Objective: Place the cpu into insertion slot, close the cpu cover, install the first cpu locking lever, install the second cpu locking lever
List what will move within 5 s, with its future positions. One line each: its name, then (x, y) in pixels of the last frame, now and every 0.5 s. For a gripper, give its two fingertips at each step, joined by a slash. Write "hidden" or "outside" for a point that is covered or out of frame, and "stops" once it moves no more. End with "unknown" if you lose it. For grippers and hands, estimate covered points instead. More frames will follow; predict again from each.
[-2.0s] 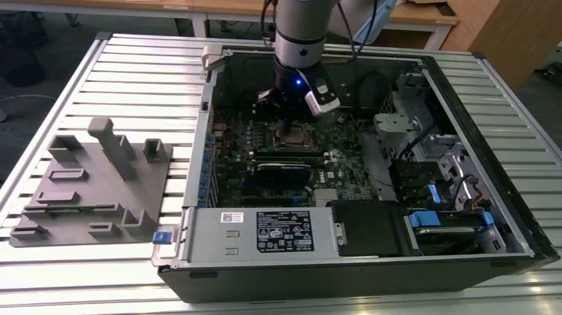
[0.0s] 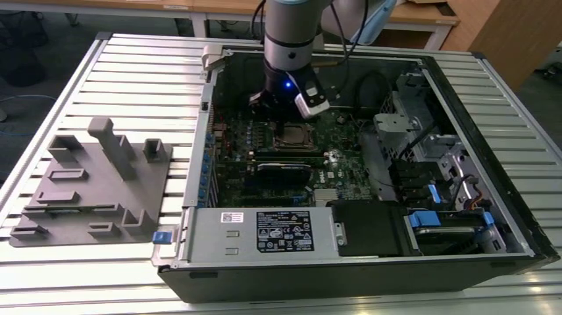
gripper: (281, 137)/(280, 137) (280, 138)/(280, 138) (280, 138)/(280, 138) (280, 137)/(280, 137) (280, 136)/(280, 136) (280, 135)/(280, 135) (283, 135)/(283, 135) (289, 136)/(289, 136) stops

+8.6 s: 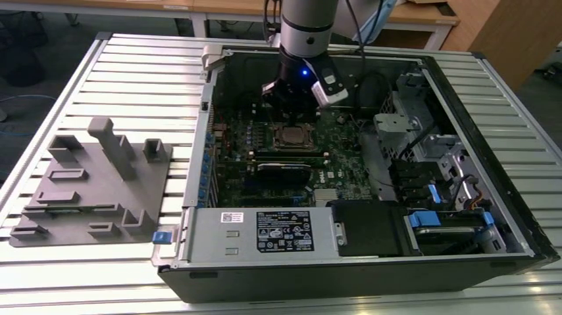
gripper: (292, 129)/(292, 129) (292, 129)/(292, 129) (292, 129)/(292, 129) (289, 129)/(289, 129) (283, 129)/(283, 129) (277, 129)/(277, 129) (269, 129)/(269, 129) (264, 129)/(264, 129) (264, 129)/(264, 129) (264, 125)/(264, 125) (265, 122)/(264, 122)

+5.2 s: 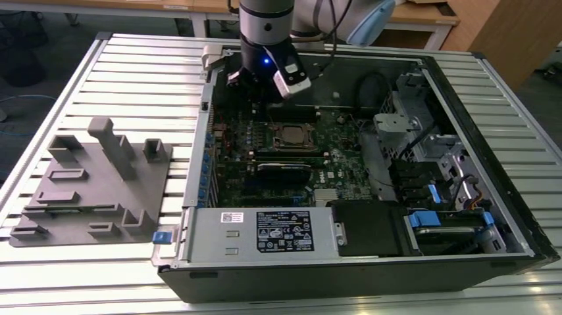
metal cpu locking lever: (266, 112) (266, 112) (266, 112) (266, 112) (266, 112) (266, 112) (267, 111) (271, 112) (277, 113) (283, 114) (288, 115)
gripper: (265, 120)/(264, 120) (264, 118)/(264, 118) (260, 118)/(260, 118) (259, 115)/(258, 115) (259, 113)/(258, 113) (259, 112)/(259, 112) (261, 111)/(260, 111) (266, 111)/(266, 111) (271, 111)/(271, 111) stops

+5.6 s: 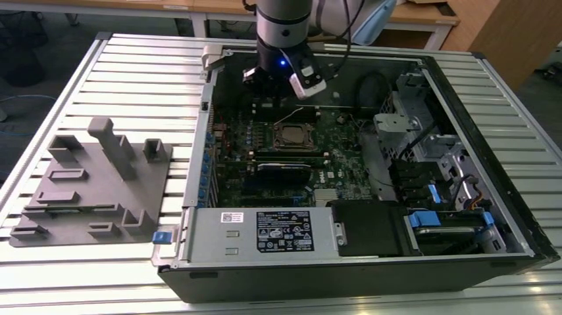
gripper: (278, 113)/(277, 113) (282, 114)/(282, 114) (285, 116)/(285, 116) (288, 117)/(288, 117) (289, 116)/(289, 116) (289, 116)/(289, 116) (290, 117)/(290, 117) (291, 117)/(291, 117) (295, 117)/(295, 117) stops

